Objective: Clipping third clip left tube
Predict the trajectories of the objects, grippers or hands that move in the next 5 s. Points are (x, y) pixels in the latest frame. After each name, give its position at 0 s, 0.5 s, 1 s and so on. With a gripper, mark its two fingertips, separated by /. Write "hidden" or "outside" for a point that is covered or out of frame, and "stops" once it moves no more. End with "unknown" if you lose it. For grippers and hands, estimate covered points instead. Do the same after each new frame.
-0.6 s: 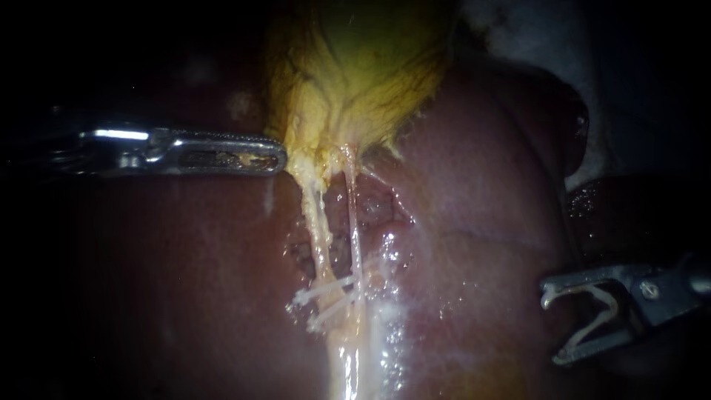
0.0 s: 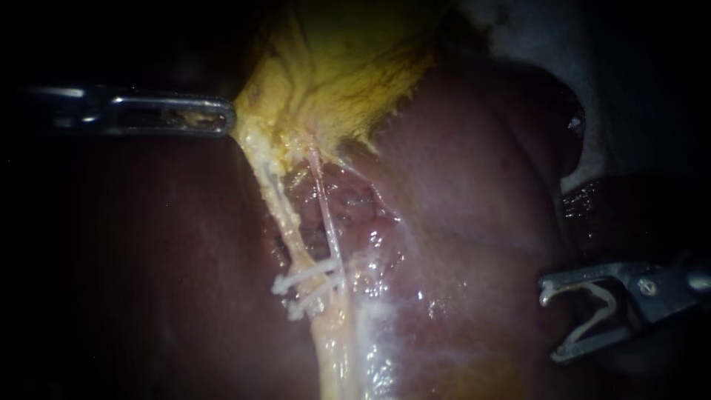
white surgical clip: (580, 316) (523, 300) (467, 284) (410, 259) (368, 237) (348, 244) (335, 249) (315, 242) (296, 243) (282, 235) (275, 237)
right gripper: (540, 282)/(553, 359) (483, 266)/(497, 345) (427, 250)/(441, 331) (373, 229)/(386, 304) (333, 213)/(343, 280) (316, 224)/(324, 285) (305, 231)/(313, 286) (283, 229)/(291, 277) (262, 229)/(270, 278) (247, 225)/(253, 264) (240, 236)/(244, 258)

